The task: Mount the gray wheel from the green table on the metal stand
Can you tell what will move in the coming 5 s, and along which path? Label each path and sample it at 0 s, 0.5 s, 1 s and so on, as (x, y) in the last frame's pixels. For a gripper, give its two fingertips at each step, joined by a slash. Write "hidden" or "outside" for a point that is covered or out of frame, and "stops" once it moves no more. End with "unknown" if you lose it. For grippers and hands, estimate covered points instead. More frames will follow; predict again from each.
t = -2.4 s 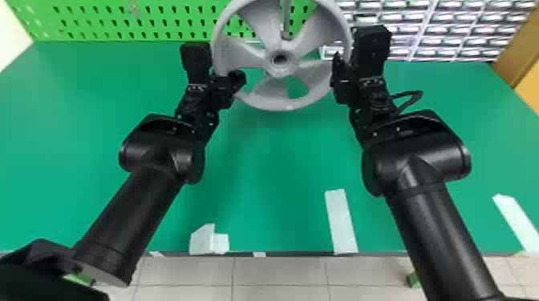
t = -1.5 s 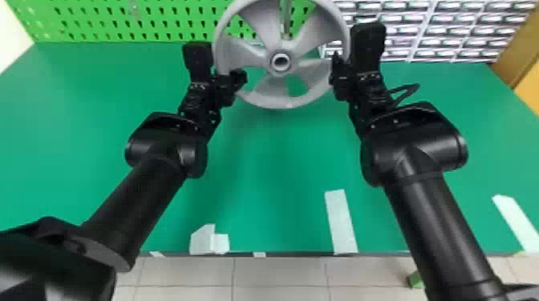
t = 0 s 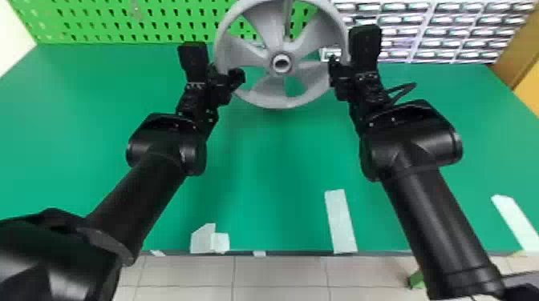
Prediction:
robot's left gripper: (213, 68)/(228, 68) (210, 71)/(235, 72) (212, 71)/(237, 71) (219, 70)/(245, 70) (223, 72)/(250, 72) (225, 71)/(252, 72) (226, 72)/(253, 72) (224, 72)/(251, 72) (223, 72)/(250, 72) (217, 73)/(244, 73) (208, 74)/(235, 73)
robot's right gripper: (342, 59)/(358, 57) (337, 63)/(365, 57) (339, 61)/(367, 57) (349, 57)/(380, 55) (351, 57)/(381, 56) (347, 55)/(377, 54) (344, 52)/(375, 51) (341, 51)/(372, 50) (334, 54)/(365, 53) (329, 57)/(359, 56) (327, 56)/(359, 55)

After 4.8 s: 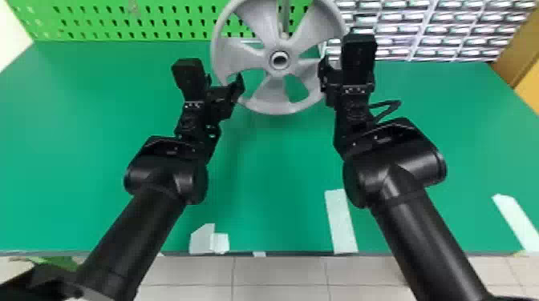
robot's left gripper: (213, 74)/(240, 73) (202, 75)/(230, 74) (182, 84)/(212, 82) (165, 92)/(196, 90) (158, 94)/(190, 93) (148, 96)/(180, 96) (144, 102)/(176, 103) (141, 104)/(174, 105) (141, 102)/(173, 104) stops
robot's right gripper: (328, 56)/(359, 55) (324, 59)/(356, 58) (324, 66)/(356, 66) (319, 72)/(351, 71) (321, 77)/(352, 74) (323, 86)/(352, 82) (328, 96)/(358, 92) (331, 103)/(360, 100) (334, 105)/(363, 101) stops

